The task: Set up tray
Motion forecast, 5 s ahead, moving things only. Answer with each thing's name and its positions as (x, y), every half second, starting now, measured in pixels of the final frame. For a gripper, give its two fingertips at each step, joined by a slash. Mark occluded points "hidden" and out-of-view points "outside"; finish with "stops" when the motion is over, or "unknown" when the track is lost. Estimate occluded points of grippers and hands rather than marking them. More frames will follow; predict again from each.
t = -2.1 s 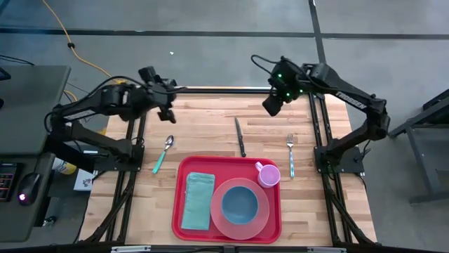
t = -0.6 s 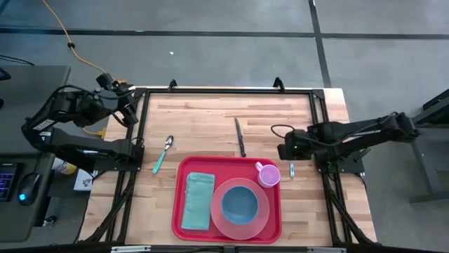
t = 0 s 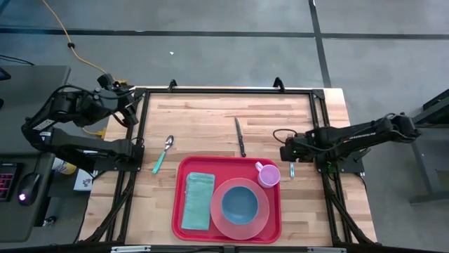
robot's right gripper: (289, 161)/(297, 161) (287, 160)/(294, 161) (283, 160)/(291, 161) (281, 161)/(288, 161) (282, 155)/(290, 156) (287, 146)/(295, 147) (285, 148)/(293, 149) (285, 151)/(292, 151) (283, 153)/(291, 153) stops

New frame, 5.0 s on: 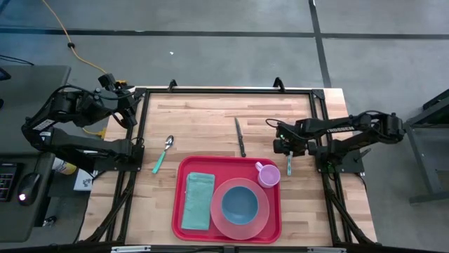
fork with teal handle: (289, 155) (288, 154) (287, 154) (282, 149) (289, 145) (287, 143) (278, 163) (251, 185) (213, 198) (199, 187) (196, 201)
robot's right gripper: (284, 156)/(289, 156) (283, 155)/(286, 155) (284, 155)/(284, 155) (280, 151)/(280, 151) (290, 146)/(290, 146) (287, 140)/(287, 140) (278, 165)/(278, 165) (251, 201)/(251, 201) (211, 198)/(211, 198) (198, 187)/(198, 187) (193, 201)/(193, 201)

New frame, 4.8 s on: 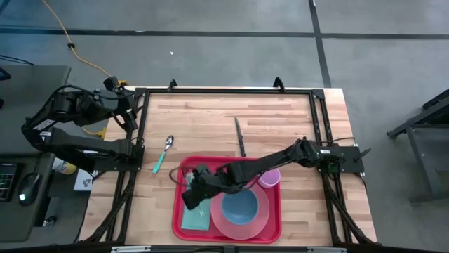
fork with teal handle: (196, 195) (197, 210) stops
robot's left gripper: (139, 92)/(145, 106) (140, 93)/(145, 107) (139, 93)/(145, 107) (139, 94)/(145, 107) (139, 94)/(145, 107) (139, 94)/(145, 107) (139, 94)/(145, 107) (140, 98)/(145, 111) (139, 99)/(145, 112) (137, 103)/(143, 116) (140, 113)/(147, 123)
robot's right gripper: (193, 194)/(193, 194) (195, 208)/(195, 208) (194, 208)/(194, 208) (198, 203)/(198, 203) (198, 203)/(198, 203) (196, 205)/(198, 204) (190, 204)/(192, 203) (185, 181)/(187, 179) (240, 138)/(243, 136) (285, 122)/(290, 119) (301, 130)/(305, 128)

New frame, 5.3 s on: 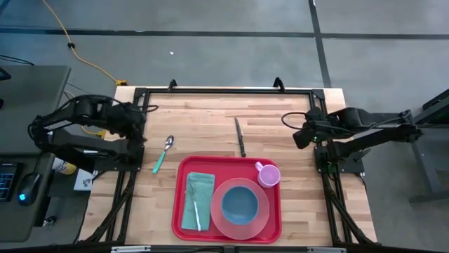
robot's left gripper: (141, 130)/(145, 141) (138, 132)/(141, 139) (160, 134)/(159, 142) (166, 144)/(163, 155) (173, 178)/(173, 186) (187, 211)/(192, 216) (187, 204)/(198, 208) (187, 202)/(199, 205) (189, 203)/(201, 207) (188, 204)/(200, 208) (190, 200)/(201, 205)
robot's right gripper: (302, 131)/(307, 129) (302, 125)/(306, 122) (300, 121)/(304, 116) (301, 117)/(305, 113) (297, 112)/(301, 107) (296, 110)/(298, 105) (294, 112)/(295, 107) (292, 112)/(294, 107) (292, 113)/(293, 108) (291, 114)/(293, 109) (292, 117)/(294, 113)

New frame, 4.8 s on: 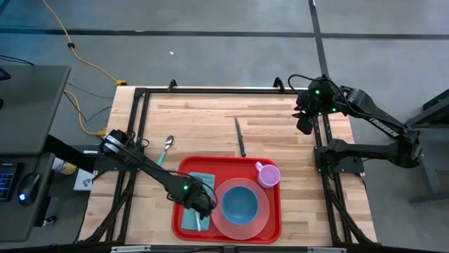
robot's left gripper: (188, 202)/(199, 206) (189, 198)/(200, 203) (181, 192)/(190, 195) (183, 186)/(183, 187) (188, 188)/(189, 188) (192, 187)/(194, 188) (199, 181)/(201, 182) (196, 176)/(201, 178) (187, 178)/(191, 180) stops

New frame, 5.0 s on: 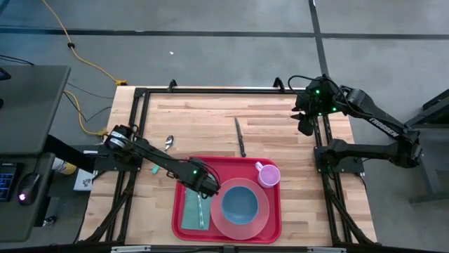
fork with teal handle: (200, 205) (197, 202) (190, 201) stops
robot's left gripper: (188, 177)/(192, 179) (193, 176)/(197, 178) (197, 175)/(201, 177) (192, 177)/(196, 179) (192, 189)/(195, 192) (188, 188)/(197, 196) (189, 191)/(197, 197) (191, 192)/(196, 196) stops

